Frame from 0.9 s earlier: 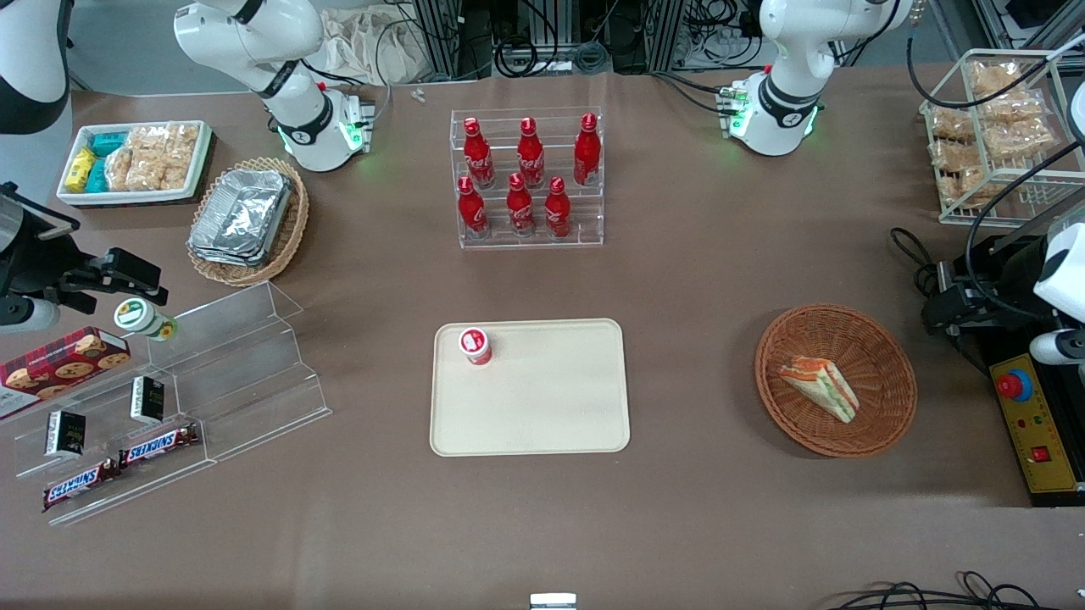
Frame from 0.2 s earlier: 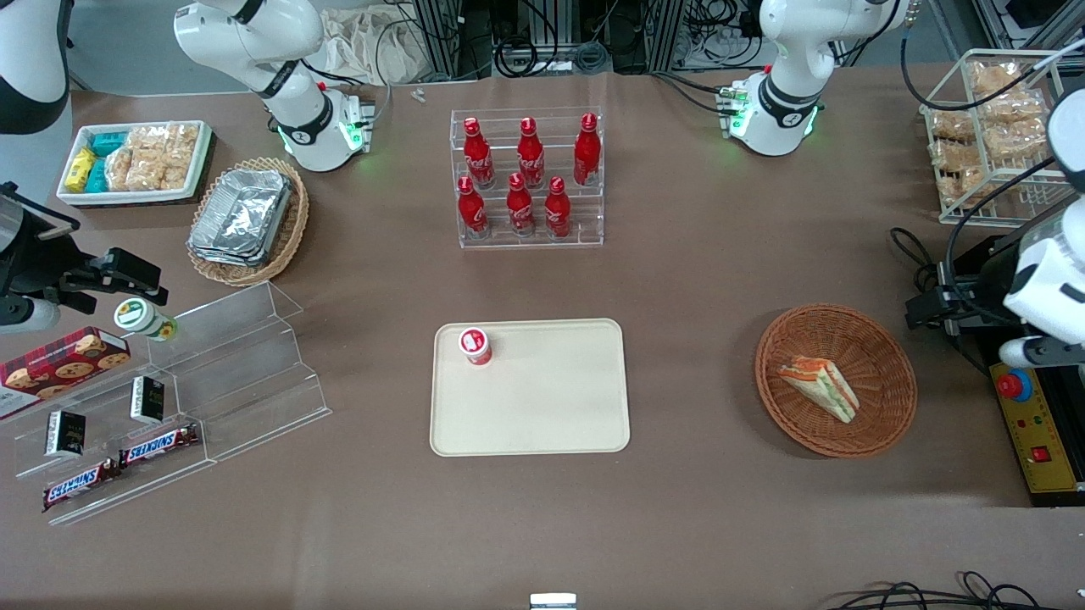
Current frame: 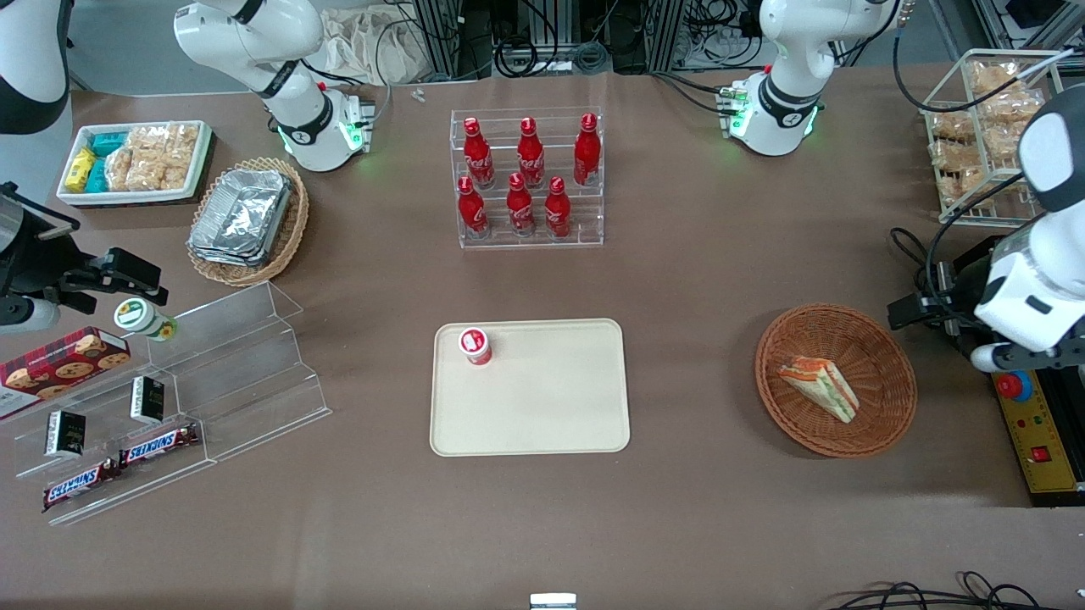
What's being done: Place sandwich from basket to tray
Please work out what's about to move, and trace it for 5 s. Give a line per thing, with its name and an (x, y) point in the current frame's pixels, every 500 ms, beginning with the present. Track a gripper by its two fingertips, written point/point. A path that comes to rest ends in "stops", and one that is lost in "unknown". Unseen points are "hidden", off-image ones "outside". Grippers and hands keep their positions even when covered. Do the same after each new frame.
wrapped triangular sandwich: (820, 386) (820, 386) (820, 386) (820, 386) (820, 386) (823, 385) (838, 362) (848, 326) (799, 314) (736, 319) (669, 347)
gripper: (891, 326)/(953, 320) (861, 343)/(913, 330) (844, 371)/(879, 340) (836, 400)/(856, 360) (825, 405)/(844, 366) (822, 400)/(834, 375) (846, 372)/(851, 362) (868, 332)/(873, 325) (802, 317)/(810, 311) (728, 299)/(737, 296) (656, 336)/(665, 335)

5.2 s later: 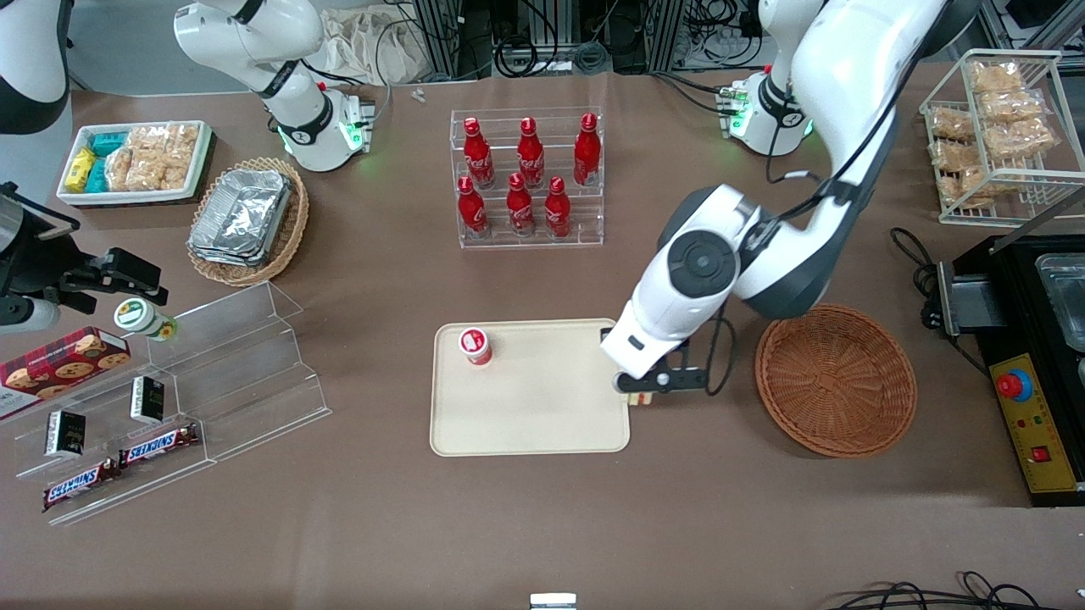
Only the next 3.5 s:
wrapped triangular sandwich: (637, 368) hidden hidden (595, 374) stops
gripper: (631, 352)/(639, 351) (598, 363)/(605, 363) (592, 366)/(604, 366) (599, 362)/(644, 357) (681, 320)/(736, 317) (799, 304)/(862, 303) (862, 296)/(929, 288) (885, 301)/(953, 291)

